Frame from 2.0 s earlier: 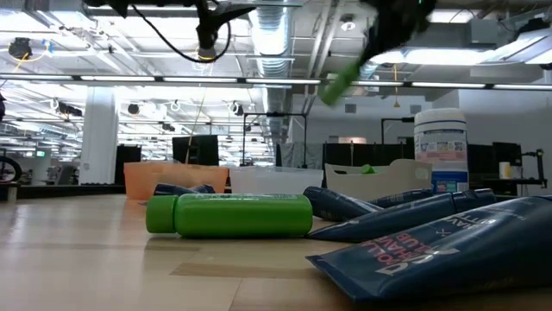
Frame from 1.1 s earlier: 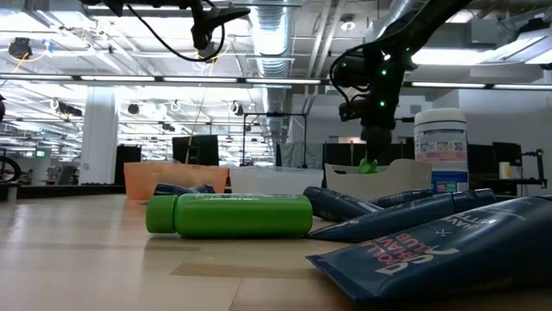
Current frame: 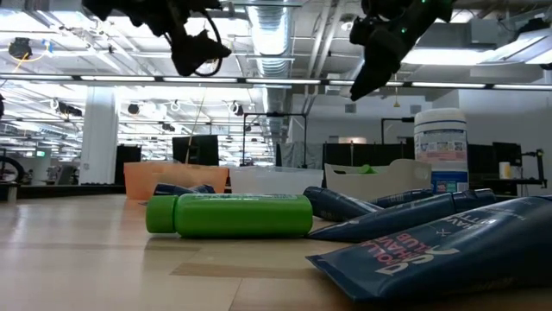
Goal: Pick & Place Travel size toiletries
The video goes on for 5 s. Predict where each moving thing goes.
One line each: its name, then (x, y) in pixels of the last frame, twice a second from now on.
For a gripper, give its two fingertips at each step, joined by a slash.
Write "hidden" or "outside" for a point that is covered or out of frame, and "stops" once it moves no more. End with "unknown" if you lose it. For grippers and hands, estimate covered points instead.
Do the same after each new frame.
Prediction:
green bottle: (229, 215) (229, 215) (229, 215) (229, 215) (229, 215) (230, 215) (234, 214) (235, 205) (227, 183) (266, 79) (279, 52)
robot's left gripper: (227, 53)/(216, 8) (201, 107)/(181, 51) (205, 184)/(189, 153) (161, 221)/(140, 215) (170, 212)/(159, 208) (174, 209)/(162, 206) (181, 224)/(171, 226) (180, 225)/(176, 225) (178, 189)/(175, 187) (230, 91)/(231, 88) (253, 62)/(255, 61)
robot's right gripper: (351, 94)/(351, 100) (351, 92)/(351, 99) (351, 92)/(351, 99) (352, 92)/(352, 100) (352, 93)/(352, 100) (352, 93)/(352, 100) (353, 93)/(352, 100) (353, 93)/(352, 100) (352, 92)/(352, 100) (325, 57)/(329, 77) (315, 40)/(323, 68)

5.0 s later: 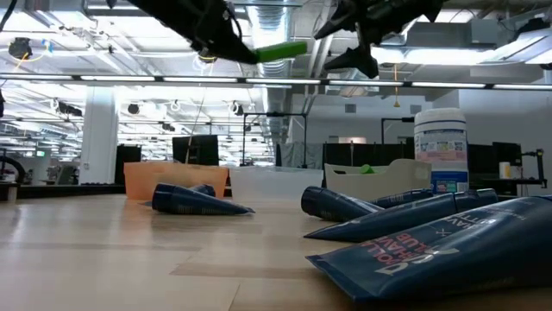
green bottle: (279, 52) (282, 48) (283, 45) (282, 47) (283, 44) (284, 43) (339, 84) (376, 124) (377, 140) (371, 146) (367, 149)
robot's left gripper: (253, 62)/(255, 61) (258, 59)/(260, 59) (259, 55)/(262, 55) (259, 57)/(261, 58) (259, 57)/(261, 57) (258, 56)/(261, 57) (241, 59)/(251, 64) stops
robot's right gripper: (315, 40)/(323, 68) (307, 21)/(313, 51) (289, 26)/(296, 57) (280, 22)/(287, 54) (284, 32)/(287, 49) (287, 36)/(289, 47) (348, 99)/(353, 104) (383, 124)/(387, 127) (373, 142)/(378, 145) (367, 140)/(372, 141) (365, 141)/(370, 141)

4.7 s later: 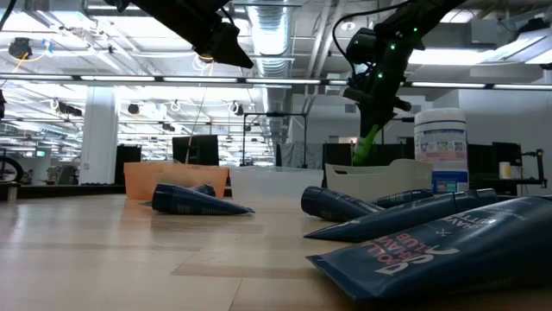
green bottle: (366, 145) (368, 152) (369, 161) (370, 171) (373, 177) stops
dark blue tube: (181, 197) (181, 197) (181, 197) (181, 197) (181, 197) (181, 197) (181, 197) (177, 197) (188, 171) (226, 125) (255, 110)
robot's left gripper: (241, 60)/(251, 65) (241, 60)/(251, 65) (241, 60)/(251, 65) (241, 60)/(251, 65) (243, 60)/(253, 64) (207, 112)/(221, 102) (187, 173)/(205, 168) (175, 209)/(193, 210) (193, 179)/(201, 177) (237, 94)/(243, 90) (257, 119)/(262, 116)
robot's right gripper: (362, 137)/(368, 138) (367, 149)/(372, 149) (362, 151)/(368, 151) (365, 167)/(372, 166) (369, 163)/(380, 161) (373, 92)/(386, 97) (374, 83)/(384, 89) (372, 82)/(382, 87) stops

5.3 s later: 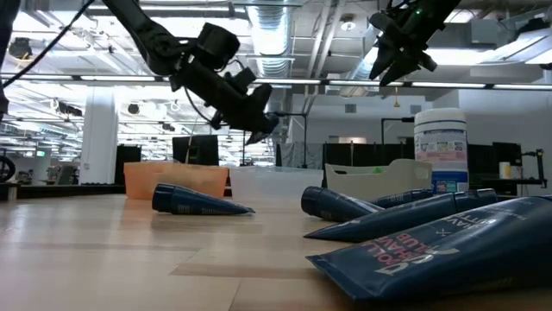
dark blue tube: (263, 129) (263, 146) (258, 154) (261, 147) (264, 140) (265, 154) (269, 166) hidden hidden hidden hidden
robot's left gripper: (266, 131)/(270, 129) (267, 146)/(271, 146) (261, 154)/(266, 154) (263, 151)/(267, 151) (270, 139)/(274, 139) (268, 160)/(273, 160) (266, 159)/(275, 158) (248, 114)/(258, 106) (198, 134)/(192, 117) (184, 190)/(181, 186) (174, 208)/(170, 210)

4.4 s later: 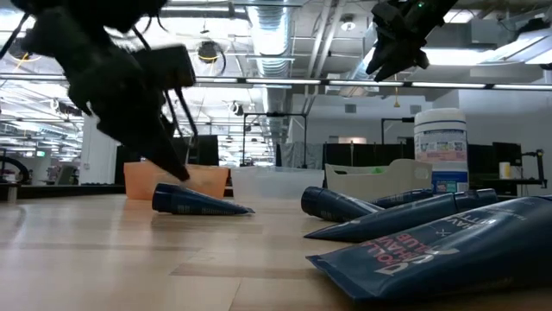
dark blue tube: (198, 202) (199, 194) (200, 186) (219, 138) (250, 94) (283, 131) (279, 150) (290, 158) (283, 169) (280, 178) (279, 180)
robot's left gripper: (188, 176)/(183, 171) (174, 210)/(170, 212) (173, 208)/(170, 209) (206, 148)/(208, 144) (243, 102)/(250, 98) (274, 134)/(283, 132) (272, 154)/(281, 152) (278, 161)/(287, 160) (278, 172)/(287, 171) (279, 179)/(288, 178) (278, 180)/(287, 179)

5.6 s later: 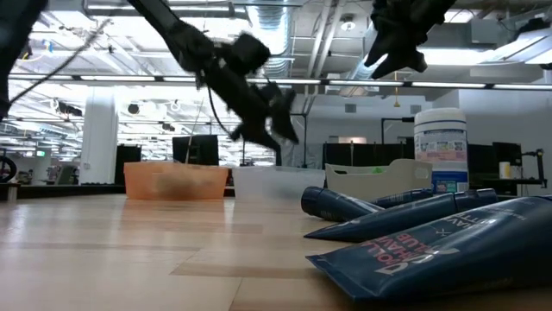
dark blue tube: (394, 202) (394, 202) (394, 202) (393, 202) (380, 194) (330, 149) (294, 115) (291, 140) hidden hidden hidden
robot's left gripper: (280, 152)/(296, 145) (244, 32)/(254, 17) outside outside (136, 48)/(136, 42) (129, 59)/(129, 59) (132, 80)/(132, 79) (138, 97)/(138, 97) (140, 94)/(140, 93) (139, 91)/(139, 91) (142, 85)/(142, 85)
robot's right gripper: (366, 67)/(372, 78) (375, 91)/(378, 106) (402, 180)/(407, 188) (421, 222)/(423, 223) (419, 218)/(420, 218) (354, 156)/(355, 159) (309, 116)/(312, 118) (307, 144)/(306, 142) (292, 149)/(289, 146) (285, 116)/(285, 118) (291, 73)/(287, 85)

